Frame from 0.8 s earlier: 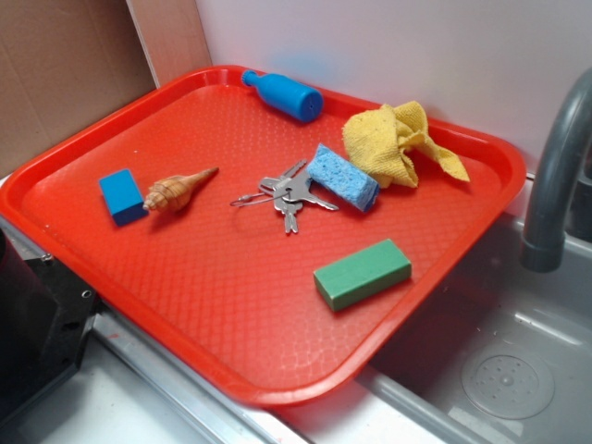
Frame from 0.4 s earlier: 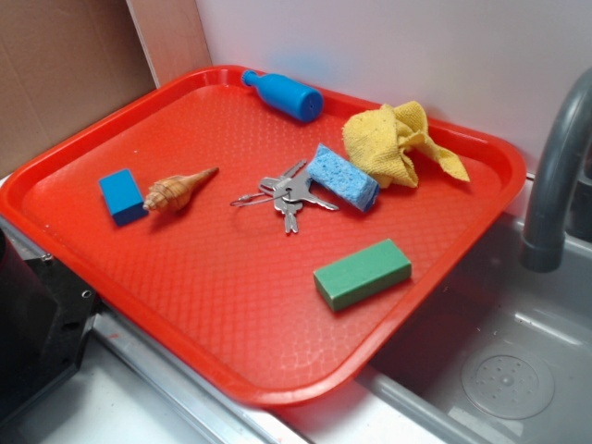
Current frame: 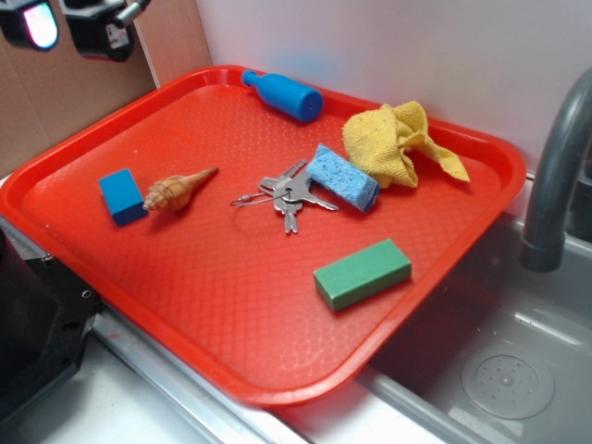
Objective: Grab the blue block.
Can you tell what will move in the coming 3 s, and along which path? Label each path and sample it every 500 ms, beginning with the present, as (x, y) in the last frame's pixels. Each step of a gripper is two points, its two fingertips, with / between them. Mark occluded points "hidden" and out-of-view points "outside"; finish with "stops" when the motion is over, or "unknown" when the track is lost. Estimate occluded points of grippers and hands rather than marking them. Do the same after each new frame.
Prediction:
blue block: (123, 197) (123, 197) (123, 197) (126, 197) (129, 201) (103, 152) (60, 61)
robot's right gripper: (51, 55)/(115, 61) (46, 99)/(117, 75) (43, 142)/(108, 106) (82, 192)/(144, 165) (103, 213)/(152, 188) (88, 186)/(138, 174) (71, 61)/(128, 63)

